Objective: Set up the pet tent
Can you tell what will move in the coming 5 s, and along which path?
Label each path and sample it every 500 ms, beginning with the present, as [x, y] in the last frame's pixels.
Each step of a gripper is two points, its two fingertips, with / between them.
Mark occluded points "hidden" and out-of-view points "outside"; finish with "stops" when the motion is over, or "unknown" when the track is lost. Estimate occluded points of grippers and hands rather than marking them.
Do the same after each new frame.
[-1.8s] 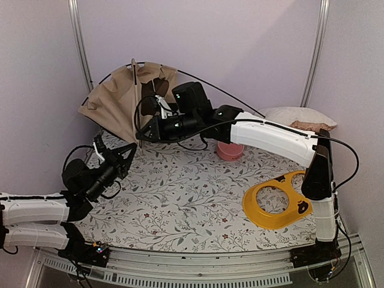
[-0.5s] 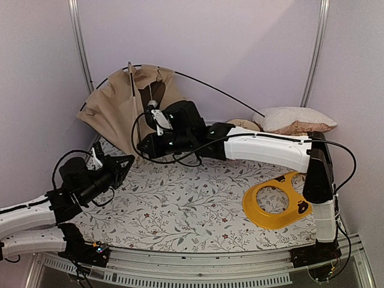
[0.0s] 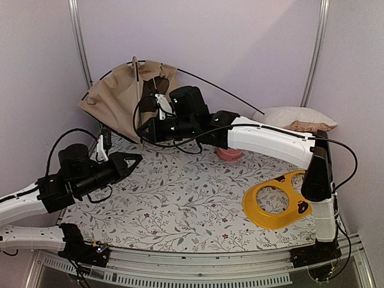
robot's left gripper: [140, 158]/[142, 157] [140, 151]/[143, 151] [140, 147]/[144, 146] [139, 146]/[143, 146] [142, 146]/[142, 146] [137, 141]/[137, 141] [136, 138]/[136, 138] [132, 136]/[132, 136] [126, 123]/[126, 123] [124, 144]/[127, 141] [132, 165]/[139, 162]
robot's right gripper: [141, 131]/[141, 131] [141, 133]/[141, 133] [140, 133]/[141, 133] [141, 134]/[141, 134] [141, 134]/[141, 134] [138, 131]/[138, 131] [136, 127]/[136, 127] [134, 128]/[134, 128] [140, 151]/[140, 151] [146, 142]/[146, 142] [142, 136]/[142, 136]

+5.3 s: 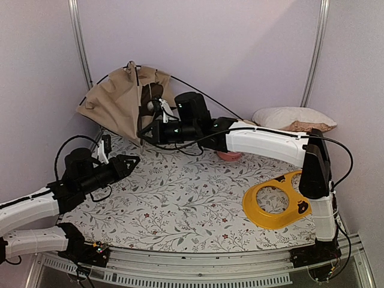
beige pet tent: [128, 103] [128, 101] [128, 98] [127, 99] [127, 99] [125, 101] [123, 114] [124, 116] [125, 118] [131, 112] [129, 87]
robot's left gripper: [134, 162]/[140, 159] [136, 148]/[140, 147] [135, 147]/[141, 146] [139, 140]/[141, 140] [135, 139]/[136, 139] [126, 135]/[128, 134] [108, 111]/[114, 107] [102, 124]/[112, 115] [116, 116]/[117, 116] [111, 113]/[112, 113] [103, 89]/[104, 89]
robot's right gripper: [140, 135]/[141, 135] [137, 128]/[138, 128] [137, 126]/[137, 126] [130, 124]/[131, 124] [126, 124]/[127, 123] [124, 128]/[125, 127] [131, 152]/[131, 152] [131, 160]/[131, 160] [129, 162]/[130, 162] [141, 148]/[160, 129] [238, 84]/[259, 74]

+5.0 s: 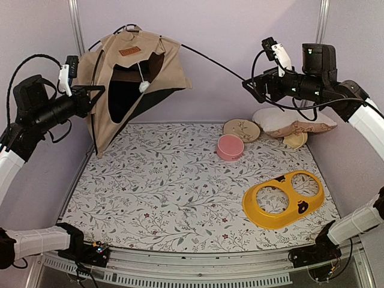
beige pet tent: [129, 85] [146, 84] [153, 96] [148, 92] [152, 90] [151, 88] [153, 88] [152, 88] [153, 89] [153, 91] [155, 105]
robot's left gripper: [103, 88]/[104, 88] [105, 81]/[106, 81] [110, 87]/[110, 87] [113, 88]/[113, 89] [113, 86]/[113, 86] [112, 84]/[112, 84] [113, 83]/[113, 84] [113, 83]/[113, 83] [114, 83]/[114, 83] [114, 83]/[114, 84] [119, 92]/[121, 93]
robot's right gripper: [243, 84]/[263, 75] [271, 100]/[287, 96] [286, 116]/[300, 118] [292, 143]/[300, 145] [274, 170]/[289, 168] [275, 169]/[287, 167] [275, 172]/[285, 170] [279, 170]/[291, 168] [282, 174]/[291, 172] [283, 183]/[288, 182] [256, 178]/[257, 178]

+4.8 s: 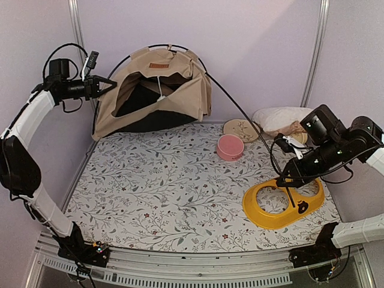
beige pet tent: [153, 92] [157, 124] [158, 120] [157, 120] [157, 120] [157, 121] [157, 121] [157, 120] [154, 118] [151, 114] [151, 112]
robot's left gripper: [116, 84]/[116, 85] [110, 85]/[120, 85] [145, 128]/[155, 129] [156, 132]/[166, 133] [151, 122]/[160, 124] [157, 114]/[163, 115] [156, 117]/[161, 118] [157, 118]/[157, 118] [153, 130]/[153, 130] [153, 157]/[153, 157] [154, 168]/[155, 169]
robot's right gripper: [278, 184]/[278, 184] [222, 173]/[223, 173] [188, 162]/[188, 162] [179, 162]/[180, 162] [178, 163]/[179, 163] [177, 164]/[178, 164] [177, 163]/[178, 163] [177, 164]/[178, 164] [152, 161]/[153, 161] [151, 154]/[151, 154] [147, 136]/[148, 136]

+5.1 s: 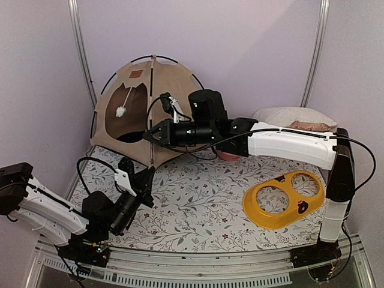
beige pet tent: [151, 112] [153, 113] [152, 113] [152, 114] [150, 113] [150, 113] [149, 115] [151, 122] [153, 131] [154, 135] [156, 137]
robot's left gripper: [154, 169]/[154, 169] [155, 171]/[155, 172] [153, 172]/[153, 172] [153, 172]/[153, 172] [152, 169]/[152, 170] [151, 169]/[151, 169] [150, 170]/[151, 170] [142, 153]/[148, 155] [97, 120]/[109, 115] [85, 84]/[98, 80] [106, 94]/[115, 94]
robot's right gripper: [147, 135]/[147, 135] [148, 135]/[148, 135] [149, 135]/[150, 135] [147, 137]/[147, 137] [146, 137]/[147, 137] [145, 139]/[146, 139] [144, 142]/[144, 142] [148, 159]/[148, 159] [155, 183]/[155, 182] [164, 185]/[164, 184] [172, 182]/[173, 181]

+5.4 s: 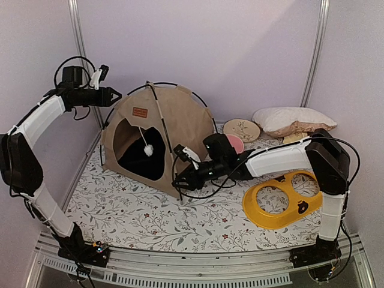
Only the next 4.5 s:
beige pet tent: [158, 139] [155, 135] [152, 132] [144, 132] [146, 136] [147, 138] stops
robot's left gripper: [113, 96]/[121, 96] [114, 91]/[123, 94] [126, 101]/[128, 102] [111, 106]/[112, 106] [110, 109]/[110, 109] [116, 111]/[117, 112] [102, 107]/[116, 108] [83, 83]/[100, 83] [93, 85]/[111, 86] [101, 86]/[119, 89]
robot's right gripper: [174, 184]/[177, 180] [175, 166]/[186, 156] [184, 156]/[198, 144] [189, 149]/[206, 137] [218, 135]/[238, 133] [274, 111]/[293, 120] [303, 109]/[317, 123] [302, 105]/[313, 120] [309, 102]/[322, 117] [314, 114]/[324, 130]

